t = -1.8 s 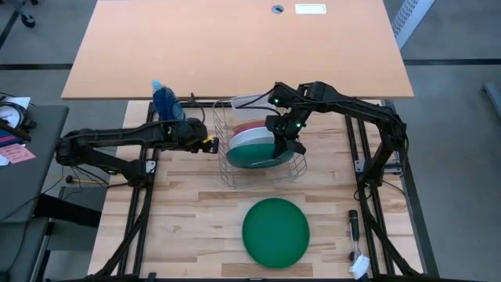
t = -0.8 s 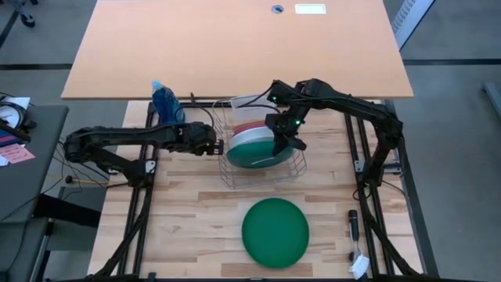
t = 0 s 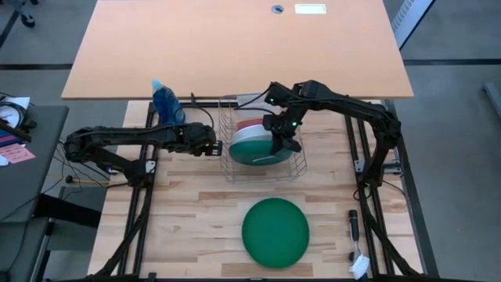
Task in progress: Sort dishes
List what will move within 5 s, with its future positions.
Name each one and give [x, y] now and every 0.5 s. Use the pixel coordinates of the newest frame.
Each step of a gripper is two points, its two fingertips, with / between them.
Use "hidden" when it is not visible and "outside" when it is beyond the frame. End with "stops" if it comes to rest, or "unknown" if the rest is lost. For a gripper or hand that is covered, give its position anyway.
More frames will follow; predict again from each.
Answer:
green plate: [261, 152] [262, 151] [262, 150] [268, 150] [270, 150] [271, 149] [272, 149] stops
wire dish rack: [261, 140] [262, 140] [263, 139] [269, 139] stops
white plate: [262, 141] [262, 140] [263, 140] [270, 141] stops
pink plate: [260, 132] [261, 132] [262, 132] [270, 133] stops
orange plate: [259, 128] [260, 128] [262, 128] [271, 129] stops
clear plastic container: [261, 106] [261, 106] [264, 106] [275, 107] stops
right gripper: [271, 154]/[276, 150] [271, 152]/[277, 148] [270, 151]/[276, 147] [272, 150]/[278, 145] [273, 150]/[279, 145] [275, 149]/[280, 144] [278, 146]/[283, 142] [281, 145]/[285, 141] [284, 146]/[287, 142] stops

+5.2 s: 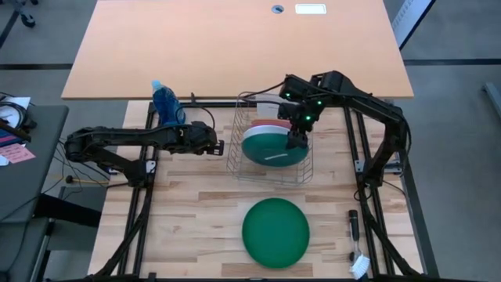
green plate: [275, 150] [271, 147] [272, 147] [272, 147] [272, 147] [267, 146] stops
white plate: [272, 141] [272, 141] [272, 141] [272, 141] [272, 141] [267, 140] [262, 139] stops
pink plate: [273, 133] [273, 133] [273, 133] [273, 133] [273, 133] [267, 132] [262, 130] stops
orange plate: [274, 129] [274, 129] [274, 129] [274, 129] [274, 129] [267, 128] [261, 126] stops
clear plastic container: [279, 107] [279, 107] [279, 107] [279, 107] [279, 107] [271, 105] [263, 104] stops
left gripper: [222, 150]/[222, 146] [222, 149]/[222, 145] [222, 149]/[222, 145] [225, 144]/[225, 140] [227, 142]/[227, 138] [227, 141]/[227, 137] [226, 139]/[226, 136] [222, 136]/[222, 132] [223, 136]/[223, 133] [223, 137]/[223, 134] [232, 159]/[231, 155]
right gripper: [287, 149]/[290, 144] [287, 136]/[290, 134] [287, 139]/[292, 130] [307, 128]/[309, 122] [311, 139]/[311, 132] [304, 135]/[304, 128] [298, 128]/[297, 123] [302, 124]/[301, 118] [318, 138]/[319, 134] [334, 153]/[336, 149] [335, 181]/[337, 178]

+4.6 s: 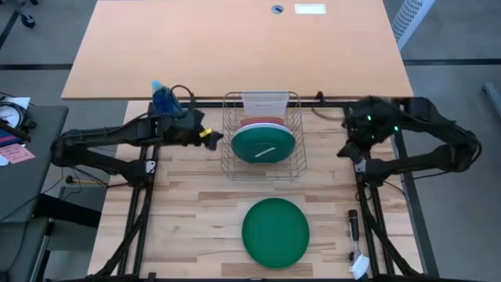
left gripper: [223, 137]/[223, 135] [234, 164]/[233, 161] [249, 185]/[247, 181] [259, 198]/[258, 193] [254, 203]/[253, 198] [251, 203]/[250, 197] [251, 200]/[250, 194] [252, 198]/[250, 193] [253, 194]/[250, 189] [254, 188]/[252, 183] [254, 183]/[253, 178]
right gripper: [337, 156]/[340, 152] [335, 188]/[337, 184] [333, 213]/[333, 209] [325, 233]/[322, 228] [325, 236]/[324, 227] [325, 238]/[324, 226] [310, 241]/[310, 232] [300, 243]/[303, 238] [299, 243]/[302, 241] [300, 244]/[304, 244] [302, 245]/[305, 247]

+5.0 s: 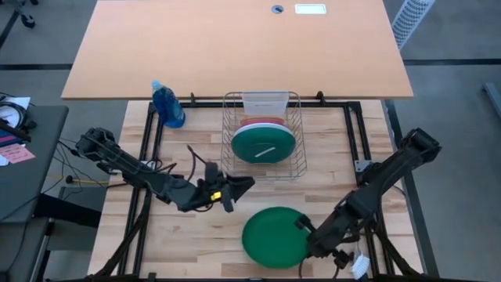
green plate: [278, 237] [277, 230] [276, 222] [276, 222] [276, 222] [274, 221] [273, 216] [277, 214] [288, 216] [284, 174] [275, 121]
left gripper: [254, 183]/[253, 178] [254, 210]/[252, 203] [254, 237]/[252, 227] [255, 243]/[253, 231] [256, 249]/[253, 236] [259, 244]/[257, 235] [263, 236]/[261, 232] [268, 234]/[266, 231] [279, 237]/[276, 232] [265, 196]/[262, 191] [246, 143]/[243, 139]
right gripper: [302, 245]/[305, 247] [300, 242]/[303, 244] [297, 239]/[300, 240] [297, 239]/[299, 240] [297, 239]/[299, 240] [296, 237]/[298, 239] [297, 226]/[300, 234] [308, 204]/[311, 218] [325, 181]/[324, 192] [330, 166]/[330, 172] [332, 153]/[334, 154]

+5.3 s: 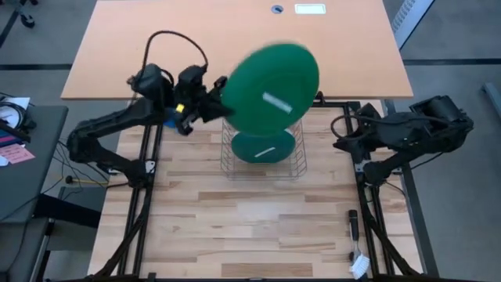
green plate: [270, 89] [258, 77] [246, 65] [237, 56] [239, 59] [241, 61] [258, 61] [257, 49] [264, 77] [256, 75] [248, 77]
left gripper: [234, 112]/[231, 108] [221, 106]/[218, 102] [209, 100]/[206, 96] [199, 96]/[196, 91] [201, 97]/[198, 93] [203, 99]/[200, 94] [231, 91]/[228, 88] [247, 86]/[245, 83] [247, 112]/[249, 112] [243, 113]/[244, 115] [239, 115]/[240, 118]
right gripper: [333, 145]/[336, 143] [330, 141]/[332, 139] [326, 137]/[329, 135] [322, 134]/[326, 131] [318, 133]/[321, 129] [314, 131]/[317, 126] [319, 127]/[322, 120] [334, 112]/[338, 106] [334, 107]/[337, 101] [329, 111]/[331, 104] [326, 115]/[326, 107]

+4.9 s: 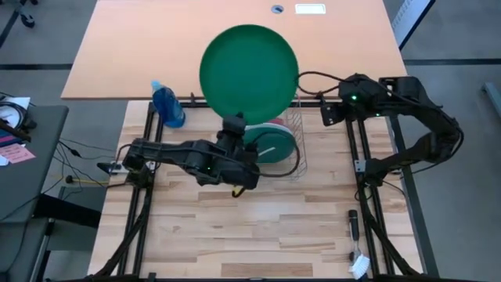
green plate: [249, 74] [247, 89] [244, 103] [232, 102] [213, 90] [188, 71] [156, 37] [191, 40] [226, 43] [247, 45] [250, 45]
left gripper: [240, 114]/[240, 117] [236, 118]/[236, 122] [232, 123]/[232, 127] [209, 128]/[208, 129] [173, 134]/[170, 131] [139, 133]/[134, 126] [123, 109]/[118, 102] [153, 107]/[148, 101] [183, 105]/[178, 100] [199, 102]/[196, 96] [195, 97]/[193, 89]
right gripper: [325, 114]/[326, 107] [328, 116]/[330, 110] [331, 118]/[334, 113] [328, 119]/[332, 115] [321, 119]/[325, 115] [313, 114]/[316, 111] [300, 99]/[301, 90] [300, 99]/[299, 88] [299, 99]/[298, 86] [297, 96]/[297, 83] [295, 88]/[296, 81]

